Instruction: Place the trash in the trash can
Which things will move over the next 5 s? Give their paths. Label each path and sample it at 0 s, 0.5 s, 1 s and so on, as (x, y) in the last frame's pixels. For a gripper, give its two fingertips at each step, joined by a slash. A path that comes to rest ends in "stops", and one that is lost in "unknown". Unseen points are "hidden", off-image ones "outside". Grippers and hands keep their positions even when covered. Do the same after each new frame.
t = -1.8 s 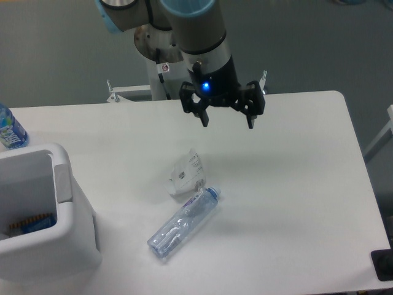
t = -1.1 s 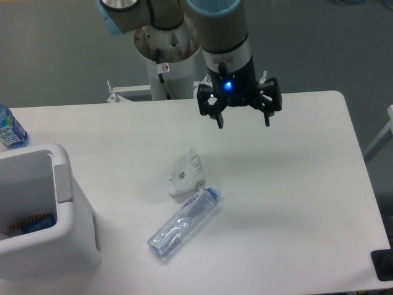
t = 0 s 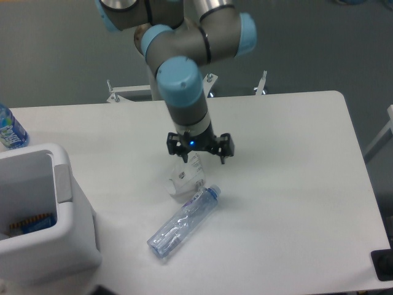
white plastic wrapper: (187, 175) (187, 175) (187, 175) (187, 178) (185, 175) (179, 163) (169, 166) (110, 177) (24, 180) (40, 218) (42, 223)
gripper: (221, 161)/(187, 160) (202, 168)/(170, 163) (195, 170)/(163, 164) (184, 171)/(182, 170) (185, 168)/(185, 168) (180, 148)/(180, 148) (169, 137)/(169, 137) (125, 143)/(125, 143) (17, 149)/(17, 149) (30, 167)/outside (106, 177)/(50, 172)

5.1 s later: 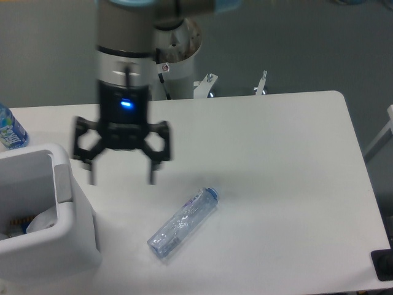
clear plastic bottle: (184, 222) (184, 222) (184, 222) (184, 222) (184, 222) (184, 222) (183, 223) (182, 223) (181, 223) (190, 234) (187, 250)
gripper: (144, 179)/(90, 179) (233, 180)/(188, 193) (227, 187)/(193, 178) (229, 200)/(198, 188) (214, 210)/(185, 195) (209, 215)/(182, 199) (207, 216)/(181, 201) (202, 214)/(184, 203) (200, 213)/(186, 205) (212, 216)/(195, 210) (205, 234)/(182, 233)

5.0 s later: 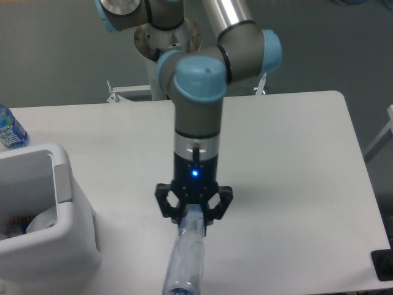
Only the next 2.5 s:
clear plastic bottle: (187, 250) (107, 232) (17, 203) (4, 192) (16, 213) (25, 227)
gripper: (205, 234)/(182, 233) (146, 215)/(118, 214) (41, 198)/(12, 192) (13, 200)/outside (23, 195)/outside (107, 195)/(55, 191)

